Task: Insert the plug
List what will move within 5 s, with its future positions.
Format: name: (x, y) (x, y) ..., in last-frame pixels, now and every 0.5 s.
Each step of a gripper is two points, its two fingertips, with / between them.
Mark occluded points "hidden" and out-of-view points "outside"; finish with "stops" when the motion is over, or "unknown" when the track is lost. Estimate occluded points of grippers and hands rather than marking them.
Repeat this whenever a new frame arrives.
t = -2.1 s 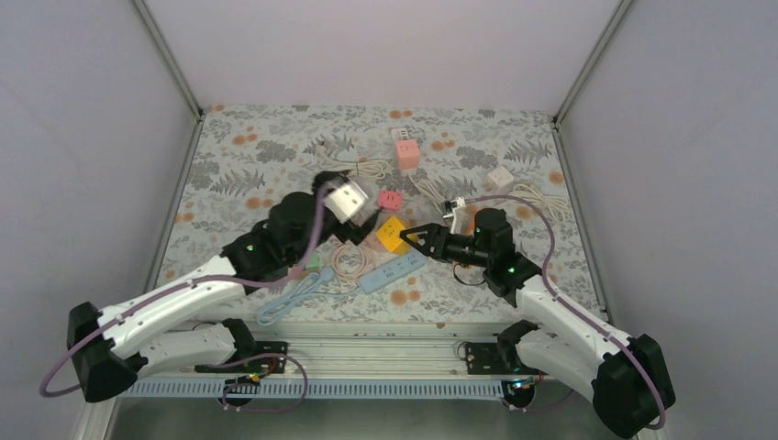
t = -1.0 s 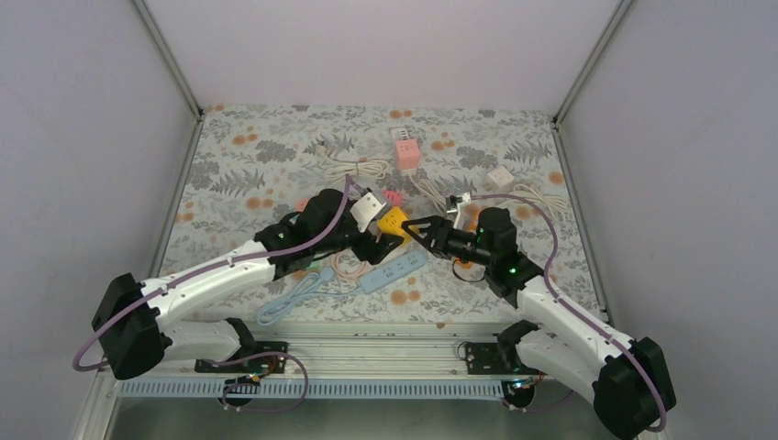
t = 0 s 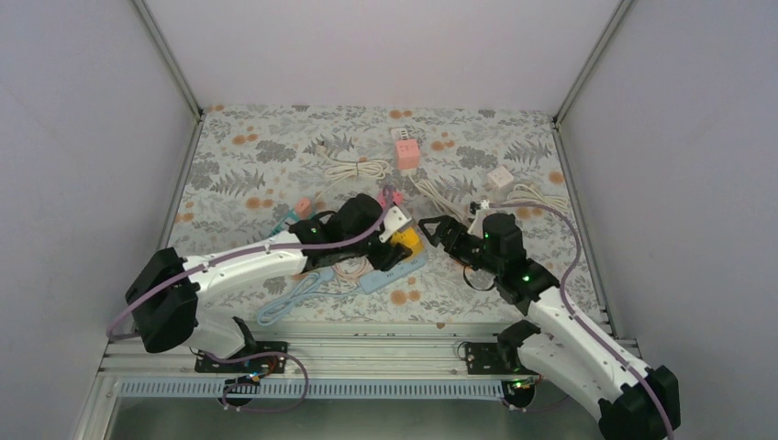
yellow cube adapter: (407, 241) (399, 260) (391, 262) (391, 264) (393, 265) (395, 265) (400, 265) (404, 265) (406, 265) (402, 267) (397, 269)
robot's left gripper: (396, 234)/(410, 253) (387, 250)/(399, 272) (377, 253)/(389, 273) (380, 255)/(392, 275) (380, 256)/(392, 275) (382, 259)/(395, 278) (387, 261)/(403, 278) (391, 262)/(407, 279) (392, 261)/(409, 278) (383, 248)/(411, 275) (329, 211)/(361, 217)
robot's right gripper: (420, 222)/(440, 237) (436, 224)/(460, 242) (432, 226)/(456, 244) (431, 227)/(455, 245) (431, 229)/(455, 247) (431, 229)/(455, 247) (432, 227)/(455, 246) (433, 226)/(456, 245) (433, 226)/(456, 245) (440, 222)/(464, 240) (440, 214)/(469, 231)

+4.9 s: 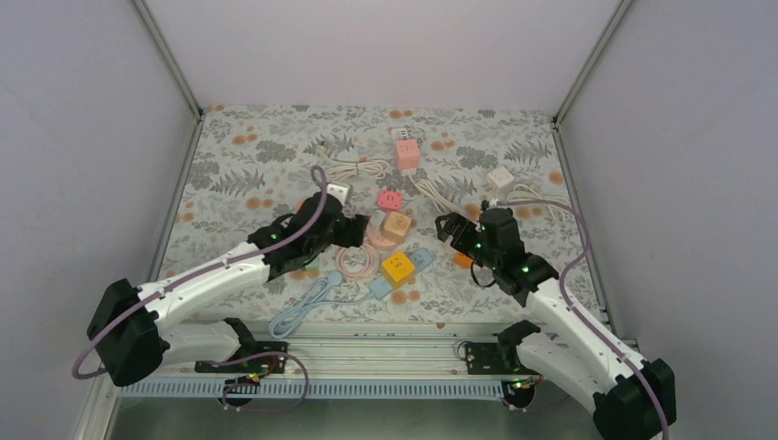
white cube adapter: (500, 179) hidden hidden hidden hidden (451, 147) (427, 155) (396, 166) stops
robot's left gripper: (336, 211)/(369, 219) (317, 205)/(350, 209) (319, 202)/(351, 208) (321, 203)/(353, 210) (322, 203)/(355, 211) (329, 189)/(361, 199) (360, 163)/(382, 178) (384, 167)/(391, 181) (388, 171)/(389, 179) (376, 163)/(387, 177) (383, 168)/(399, 187)
robot's right gripper: (438, 219)/(465, 235) (482, 182)/(512, 203) (490, 168)/(515, 188) (489, 167)/(511, 184) (489, 173)/(508, 187) (468, 151)/(485, 162) (423, 154)/(428, 153) (399, 171)/(396, 162) (394, 173)/(388, 162) (387, 154)/(398, 143) (393, 165)/(421, 157)

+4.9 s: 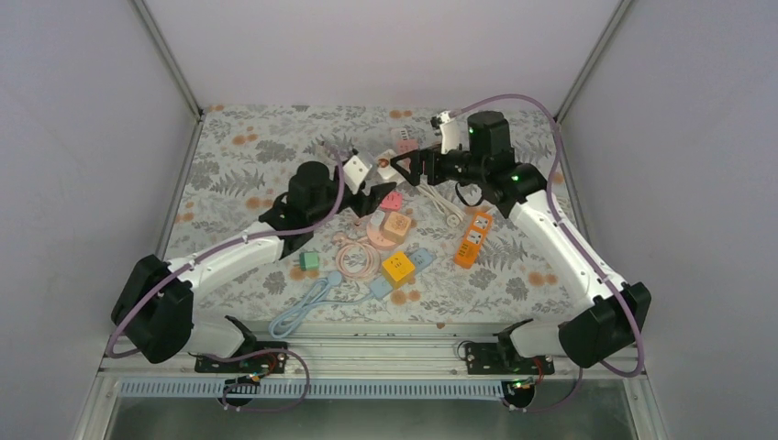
white cube adapter: (389, 165) (399, 179) (403, 183) (407, 189) (421, 208) hidden hidden hidden hidden hidden hidden
robot's left gripper: (379, 165)/(395, 183) (390, 178)/(405, 198) (391, 181)/(405, 202) (388, 186)/(406, 210) (366, 191)/(393, 214) (359, 228)/(381, 242) (357, 229)/(379, 241) (359, 231)/(380, 243) (382, 255)/(402, 274) (389, 261)/(404, 279) (384, 261)/(396, 282)
robot's right gripper: (392, 162)/(419, 154) (393, 184)/(423, 174) (388, 194)/(414, 185) (392, 197)/(412, 190) (413, 220)/(435, 216) (412, 250)/(433, 247) (412, 248)/(432, 244) (413, 250)/(433, 246) (412, 251)/(432, 248) (413, 250)/(433, 247) (406, 256)/(426, 250)

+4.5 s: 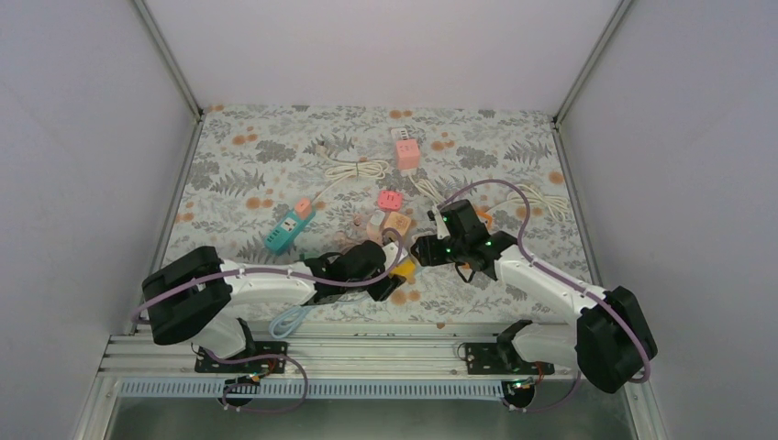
robot's left gripper: (389, 261)/(404, 279) (384, 261)/(395, 282) (378, 260)/(389, 280) (378, 260)/(389, 280) (379, 260)/(390, 280) (379, 260)/(390, 280) (379, 260)/(390, 280) (379, 260)/(390, 280) (380, 261)/(391, 281) (374, 257)/(391, 283) (385, 239)/(405, 266)
robot's right gripper: (413, 250)/(433, 247) (406, 257)/(426, 251) (401, 261)/(420, 253) (399, 257)/(419, 250) (399, 259)/(420, 253) (401, 267)/(430, 259) (398, 258)/(428, 250) (402, 253)/(425, 248) (403, 252)/(422, 249) (405, 252)/(424, 254) (401, 240)/(425, 242)

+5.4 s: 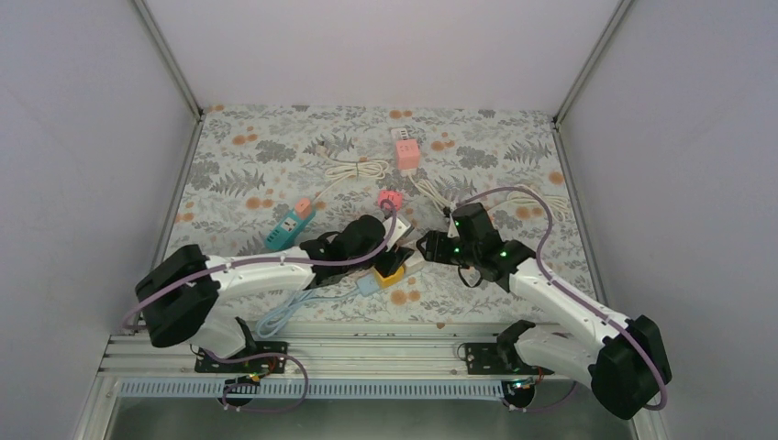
small green plug: hidden hidden hidden hidden hidden (310, 260) (310, 260) hidden hidden hidden (333, 218)
robot's left gripper: (400, 238)/(413, 252) (403, 245)/(412, 254) (407, 245)/(414, 253) (410, 245)/(417, 251) (404, 239)/(418, 252) (328, 200)/(365, 206) (256, 207)/(294, 194) (229, 207)/(267, 187) (230, 207)/(268, 187) (238, 210)/(275, 192) (297, 201)/(321, 196)
robot's right gripper: (417, 244)/(435, 247) (418, 257)/(431, 259) (419, 260)/(430, 263) (419, 259)/(427, 264) (426, 250)/(440, 255) (403, 222)/(422, 223) (314, 259)/(341, 246) (300, 267)/(328, 253) (302, 265)/(320, 255) (311, 249)/(328, 242) (326, 224)/(342, 215)

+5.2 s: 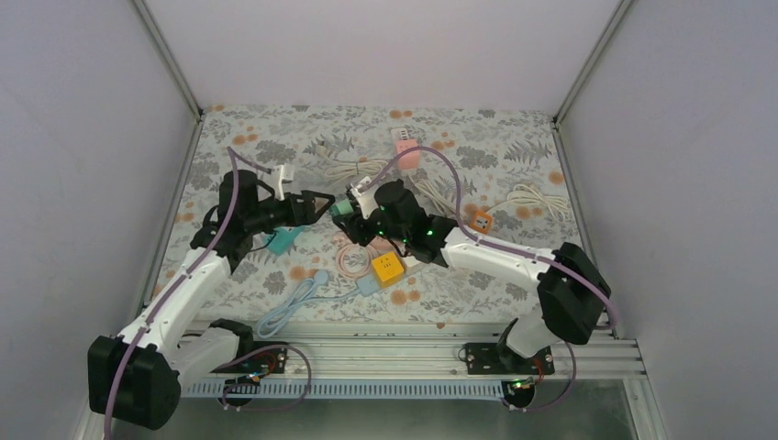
small green plug: (343, 209) (349, 215) (349, 214) (349, 183) (349, 171) (349, 178) (350, 191) (352, 204) (355, 216) (360, 226) (361, 224)
robot's left gripper: (314, 199)/(333, 198) (336, 211)/(344, 212) (339, 212)/(342, 212) (337, 178)/(340, 181) (340, 168)/(341, 174) (338, 170)/(338, 177) (340, 172)/(340, 180) (341, 170)/(346, 189) (343, 197)/(351, 217) (357, 199)/(363, 221) (359, 213)/(363, 228)
robot's right gripper: (334, 219)/(348, 207) (337, 223)/(349, 206) (337, 228)/(353, 205) (355, 188)/(376, 173) (346, 193)/(351, 181) (346, 185)/(349, 174) (342, 188)/(342, 180) (350, 210)/(351, 198) (362, 221)/(362, 209) (366, 235)/(365, 224) (365, 235)/(364, 224)

